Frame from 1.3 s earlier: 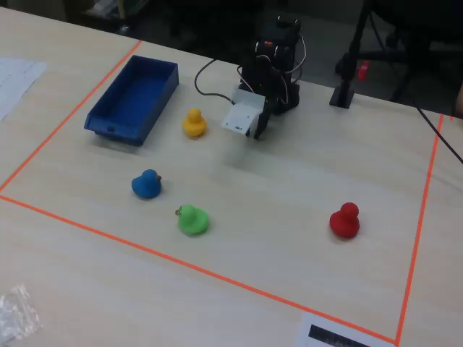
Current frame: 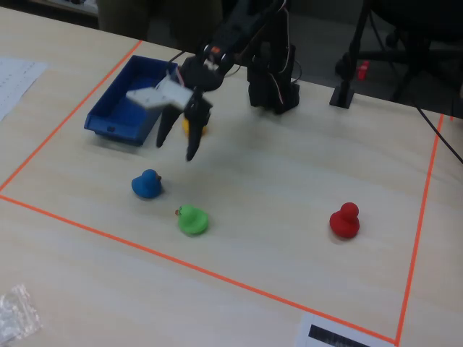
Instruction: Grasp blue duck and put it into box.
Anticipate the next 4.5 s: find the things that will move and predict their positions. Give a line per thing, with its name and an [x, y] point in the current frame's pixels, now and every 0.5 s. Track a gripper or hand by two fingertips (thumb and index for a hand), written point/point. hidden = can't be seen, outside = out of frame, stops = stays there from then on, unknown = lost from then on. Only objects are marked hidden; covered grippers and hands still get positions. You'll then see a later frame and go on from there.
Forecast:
blue rubber duck: [147, 184] [147, 184] [146, 182] [120, 132] [119, 98] [134, 96] stops
black robot gripper: [158, 147]/[189, 160] [139, 167]/[165, 183] [140, 172]/[156, 183] [121, 125]/[128, 134] [122, 93]/[127, 103] [122, 76]/[127, 82] [179, 88]/[186, 88] [242, 123]/[249, 124] [254, 137]/[260, 139] [252, 137]/[259, 139]
human hand on the left: outside outside outside outside outside outside outside [20, 16]/[14, 25] [32, 18]/[26, 27] [48, 22]/[42, 30]
human hand on the right: outside outside outside outside outside outside outside [142, 18]/[150, 23] [131, 20]/[139, 23] [116, 22]/[124, 22]

